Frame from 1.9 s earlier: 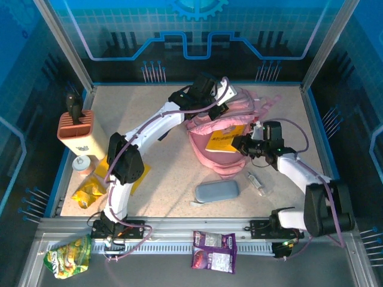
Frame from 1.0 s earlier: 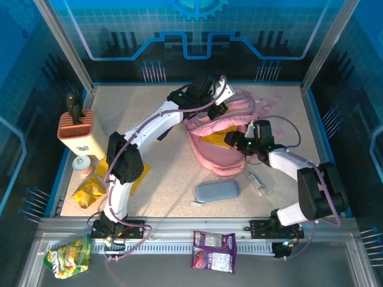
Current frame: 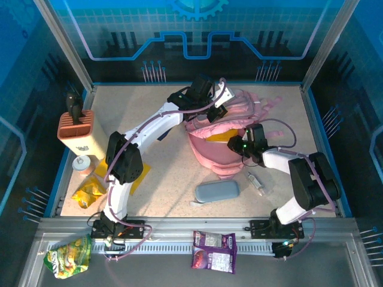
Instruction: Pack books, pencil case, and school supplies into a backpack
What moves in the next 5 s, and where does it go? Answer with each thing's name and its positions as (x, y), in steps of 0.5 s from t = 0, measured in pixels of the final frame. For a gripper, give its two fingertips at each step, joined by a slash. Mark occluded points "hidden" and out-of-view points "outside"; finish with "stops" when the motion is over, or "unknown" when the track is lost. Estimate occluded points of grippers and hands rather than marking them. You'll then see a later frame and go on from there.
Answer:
yellow book with cartoon cover: (123, 169) (123, 169) (123, 169) (123, 169) (123, 169) (124, 169) (129, 169) (143, 166) (158, 163) (156, 165) (155, 167)
robot's left gripper: (223, 108)/(223, 109) (223, 111)/(223, 111) (203, 120)/(212, 126) (156, 145)/(171, 144) (116, 172)/(133, 160) (107, 187)/(121, 170) (112, 185)/(126, 171) (131, 176)/(144, 168) (140, 166)/(155, 158) (127, 173)/(144, 160) (127, 179)/(142, 164)
robot's right gripper: (230, 141)/(233, 143) (229, 143)/(237, 146) (222, 154)/(236, 153) (199, 168)/(215, 162) (188, 169)/(204, 162) (184, 168)/(200, 162) (186, 166)/(202, 160) (177, 158)/(191, 154) (174, 157)/(187, 155) (163, 159)/(180, 154) (166, 175)/(178, 170)

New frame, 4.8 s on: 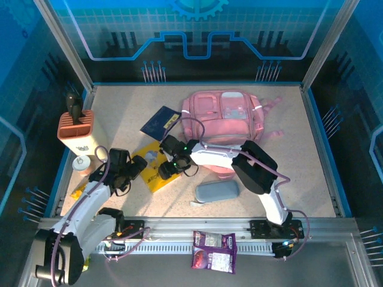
yellow book with cartoon cover: (156, 166) (154, 167) (154, 167) (154, 167) (154, 166) (155, 164) (163, 153) (170, 139) (171, 137) (175, 134) (180, 132)
robot's left gripper: (124, 178)/(139, 163) (133, 177)/(146, 165) (137, 175)/(149, 165) (137, 175)/(149, 165) (138, 175)/(149, 165) (137, 175)/(149, 165) (132, 161)/(147, 148) (147, 147)/(156, 136) (162, 139)/(164, 136) (169, 134)/(170, 133) (171, 132)/(172, 131)
robot's right gripper: (163, 173)/(176, 167) (164, 167)/(176, 164) (159, 168)/(172, 164) (159, 165)/(170, 163) (159, 163)/(167, 162) (161, 163)/(163, 163) (171, 152)/(173, 152) (183, 137)/(184, 138) (184, 135)/(186, 136) (187, 139)/(198, 145) (191, 134)/(196, 140)

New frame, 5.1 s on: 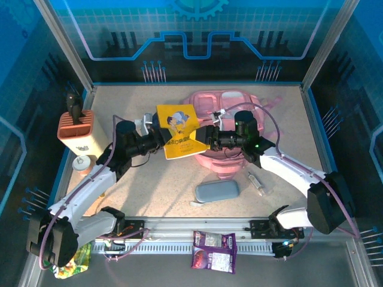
yellow book with cartoon cover: (181, 132) (199, 130) (217, 128) (242, 141) (255, 149) (259, 151) (261, 152) (259, 155) (230, 140) (219, 126) (221, 130)
robot's left gripper: (171, 132)/(172, 131) (173, 134)/(175, 133) (166, 138)/(177, 134) (189, 131)/(203, 137) (212, 133)/(222, 147) (220, 136)/(224, 143) (223, 131)/(223, 132) (220, 107)/(221, 108) stops
robot's right gripper: (191, 134)/(196, 140) (195, 142)/(196, 142) (222, 137)/(224, 138) (251, 152)/(253, 153) (262, 160)/(264, 161) (262, 159)/(264, 161) (266, 162)/(269, 163) (263, 165)/(265, 166) (236, 146)/(238, 147) (226, 131)/(232, 136) (227, 147)/(233, 152)

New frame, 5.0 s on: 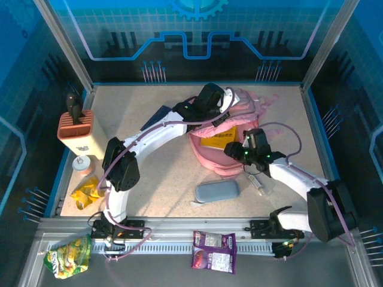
dark blue book: (161, 123) (161, 123) (161, 123) (161, 123) (161, 123) (161, 123) (160, 123) (156, 132) (157, 153) (159, 166) (161, 165)
robot's left gripper: (221, 106)/(222, 106) (221, 106)/(222, 106) (221, 108)/(221, 108) (207, 122)/(218, 129) (173, 125)/(190, 127) (149, 119)/(169, 116) (148, 112)/(166, 107) (142, 125)/(160, 121) (141, 154)/(160, 150) (137, 165)/(158, 157) (138, 174)/(158, 167)
robot's right gripper: (227, 147)/(234, 151) (223, 138)/(227, 140) (222, 147)/(231, 150) (211, 153)/(227, 153) (207, 160)/(227, 157) (202, 163)/(221, 159) (201, 153)/(221, 150) (203, 150)/(222, 148) (207, 157)/(224, 156) (210, 171)/(228, 169) (203, 172)/(221, 169)

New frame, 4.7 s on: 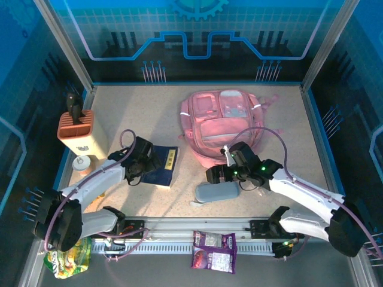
dark blue book: (159, 166) (162, 165) (166, 165) (168, 165) (168, 165) (167, 165) (167, 164) (167, 163) (166, 164) (168, 151) (173, 138)
robot's left gripper: (132, 170)/(152, 162) (146, 177)/(166, 172) (146, 175)/(163, 169) (144, 181)/(157, 175) (150, 179)/(158, 176) (150, 179)/(157, 176) (150, 179)/(157, 177) (150, 179)/(157, 176) (150, 179)/(158, 176) (141, 167)/(157, 160) (147, 152)/(160, 144)
robot's right gripper: (208, 172)/(226, 170) (200, 168)/(218, 165) (188, 162)/(203, 160) (178, 167)/(190, 165) (174, 172)/(184, 170) (171, 170)/(182, 168) (171, 168)/(180, 167) (172, 167)/(177, 166) (174, 166)/(175, 166) (178, 157)/(178, 157) (188, 143)/(188, 143)

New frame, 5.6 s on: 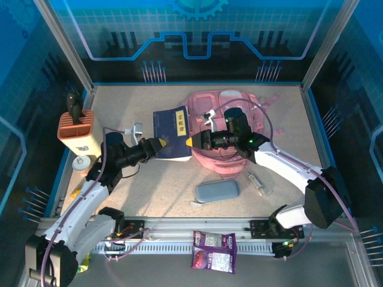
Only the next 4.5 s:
pink backpack: (222, 131) (222, 131) (222, 131) (222, 131) (222, 131) (222, 131) (222, 131) (222, 131) (214, 132) (192, 132)
dark blue book: (172, 133) (176, 131) (181, 126) (181, 128) (193, 129) (229, 132) (255, 139) (259, 142) (252, 140) (244, 137)
robot's left gripper: (162, 141)/(163, 140) (168, 136)/(169, 135) (170, 133)/(170, 132) (171, 135)/(172, 135) (169, 139)/(175, 137) (178, 141)/(190, 144) (210, 134)/(219, 146) (220, 136)/(225, 146) (216, 136)/(216, 136) (191, 128)/(192, 128)
robot's right gripper: (187, 141)/(188, 141) (188, 142)/(199, 145) (187, 138)/(193, 140) (191, 140)/(193, 141) (201, 142)/(201, 142) (236, 143)/(238, 144) (261, 151)/(263, 151) (261, 153)/(262, 154) (256, 152)/(257, 153) (243, 148)/(244, 149)

